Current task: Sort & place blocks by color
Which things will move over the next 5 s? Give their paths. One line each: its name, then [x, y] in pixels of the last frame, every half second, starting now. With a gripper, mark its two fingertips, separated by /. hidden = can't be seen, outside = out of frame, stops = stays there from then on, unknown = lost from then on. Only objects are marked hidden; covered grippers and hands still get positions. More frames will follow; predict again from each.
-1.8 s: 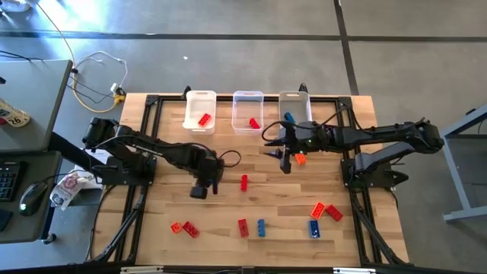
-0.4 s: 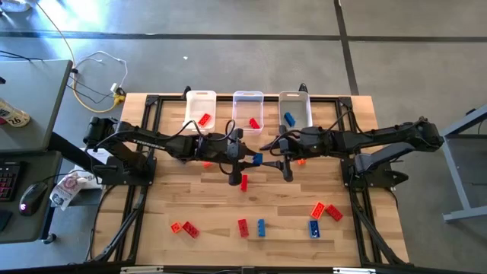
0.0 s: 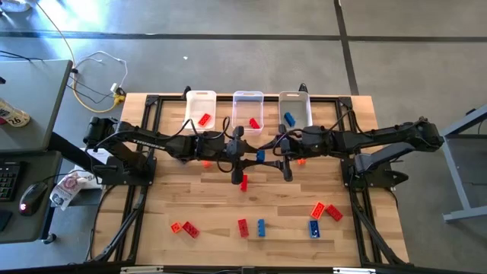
blue block: [260, 156] [260, 153] [261, 152] [266, 148] [279, 133] hidden hidden hidden hidden hidden [290, 124]
robot's left gripper: [263, 154]/[263, 160] [263, 149]/[263, 157] [263, 147]/[263, 156] [258, 138]/[260, 150] [251, 140]/[254, 152] [245, 145]/[247, 156] [236, 159]/[238, 171] [233, 170]/[234, 182] [218, 183]/[218, 195] [207, 196]/[203, 207] [198, 205]/[192, 216]
robot's right gripper: [260, 163]/[259, 150] [259, 159]/[259, 153] [260, 158]/[259, 152] [264, 152]/[265, 147] [276, 134]/[278, 129] [286, 113]/[290, 110] [288, 113]/[292, 110] [288, 117]/[292, 115] [288, 118]/[295, 114] [285, 114]/[293, 109] [280, 118]/[288, 113]

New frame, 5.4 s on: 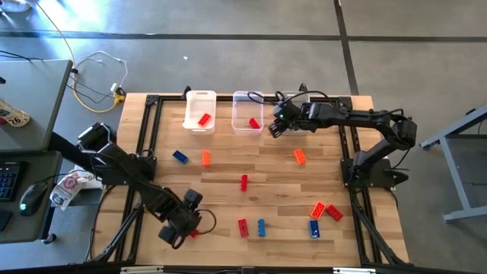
wide red block: [190, 229] [190, 229] hidden hidden hidden hidden [235, 174] [238, 156] [242, 133] [247, 110] [246, 119]
robot's left gripper: [194, 216]/[187, 227] [195, 220]/[188, 231] [195, 222]/[188, 233] [193, 224]/[189, 231] [200, 218]/[197, 223] [216, 196]/[213, 201] [229, 174]/[227, 179] [246, 150]/[245, 155] [248, 120]/[248, 126] [245, 110]/[246, 115] [244, 118]/[245, 123]
robot's right gripper: [277, 122]/[285, 117] [275, 124]/[282, 119] [274, 125]/[282, 120] [274, 129]/[281, 123] [276, 130]/[282, 124] [290, 133]/[296, 127] [297, 144]/[303, 137] [307, 159]/[312, 150] [311, 178]/[314, 169] [311, 190]/[313, 180] [317, 199]/[315, 189]

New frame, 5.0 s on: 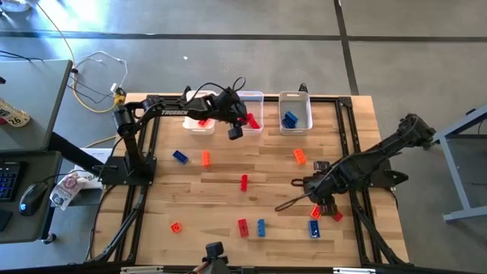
robot's left gripper: [244, 118]/[245, 123] [243, 121]/[244, 126] [243, 119]/[244, 127] [243, 115]/[245, 123] [241, 114]/[243, 123] [238, 119]/[240, 129] [236, 126]/[238, 136] [236, 127]/[237, 137] [235, 127]/[236, 137] [236, 127]/[236, 137] [234, 122]/[235, 133]
robot's right gripper: [317, 199]/[315, 189] [319, 207]/[316, 197] [321, 215]/[315, 206] [323, 217]/[316, 209] [322, 215]/[315, 208] [322, 216]/[315, 209] [321, 218]/[314, 210] [320, 214]/[313, 207] [321, 209]/[318, 204] [314, 193]/[313, 189] [292, 176]/[292, 172]

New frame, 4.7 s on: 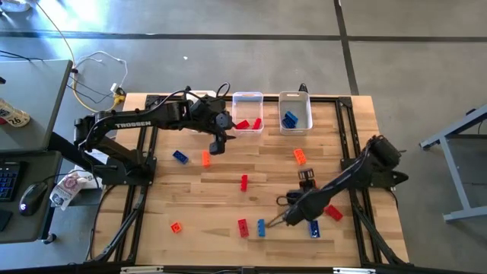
wide orange block: hidden hidden hidden hidden [250, 126] [249, 125] [248, 124] [246, 123] [233, 118] [220, 113] [210, 109]
robot's left gripper: [236, 126]/[236, 136] [232, 117]/[234, 130] [234, 120]/[235, 133] [240, 118]/[241, 132] [244, 118]/[245, 132] [251, 120]/[252, 135] [251, 122]/[251, 130] [251, 123]/[251, 130] [237, 117]/[238, 123] [217, 110]/[218, 115] [202, 109]/[205, 113]
robot's right gripper: [307, 188]/[307, 184] [284, 172]/[284, 167] [265, 154]/[265, 149] [255, 138]/[256, 132] [250, 130]/[251, 125] [248, 129]/[249, 123] [247, 128]/[248, 122] [247, 129]/[248, 122] [249, 133]/[252, 120] [260, 144]/[264, 132] [260, 155]/[261, 143]

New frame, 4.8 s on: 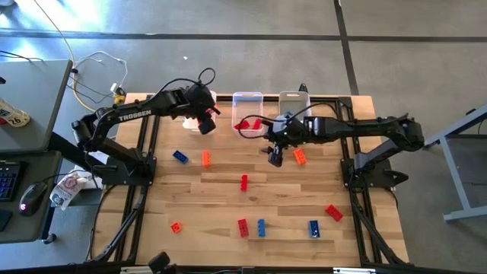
wide orange block: [211, 110] [207, 108] [203, 106] [203, 110] [203, 115] stops
narrow red block: [244, 183] [244, 183] [244, 183] [244, 183] [244, 183] [244, 183] [244, 182] [242, 179] [238, 161] [235, 138] [243, 109]
robot's left gripper: [206, 109]/[209, 114] [199, 110]/[202, 114] [197, 113]/[201, 116] [197, 117]/[201, 120] [196, 116]/[202, 121] [200, 115]/[206, 120] [200, 110]/[206, 115] [200, 110]/[205, 115] [200, 111]/[205, 118] [201, 124]/[205, 132] [201, 140]/[204, 149]
robot's right gripper: [261, 151]/[264, 139] [254, 157]/[255, 146] [248, 163]/[245, 151] [248, 175]/[242, 164] [248, 184]/[239, 176] [248, 187]/[239, 180] [248, 186]/[240, 180] [245, 179]/[243, 177] [239, 164]/[237, 161] [239, 141]/[238, 138] [248, 115]/[248, 112]

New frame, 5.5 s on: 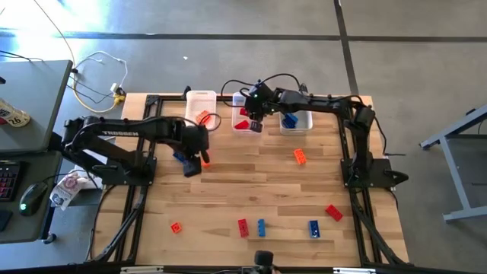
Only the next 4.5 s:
robot's left gripper: [199, 154]/[200, 163] [195, 168]/[196, 178] [187, 186]/[189, 196] [179, 198]/[182, 208] [172, 208]/[177, 217] [173, 220]/[179, 230] [172, 225]/[178, 234] [175, 222]/[180, 231] [180, 221]/[182, 225] [190, 195]/[192, 199]
robot's right gripper: [248, 115]/[248, 112] [249, 117]/[250, 114] [250, 118]/[252, 110] [248, 120]/[251, 112] [244, 131]/[246, 121] [242, 138]/[244, 127] [242, 141]/[243, 131] [243, 143]/[244, 133] [253, 167]/[253, 156] [257, 192]/[256, 181]

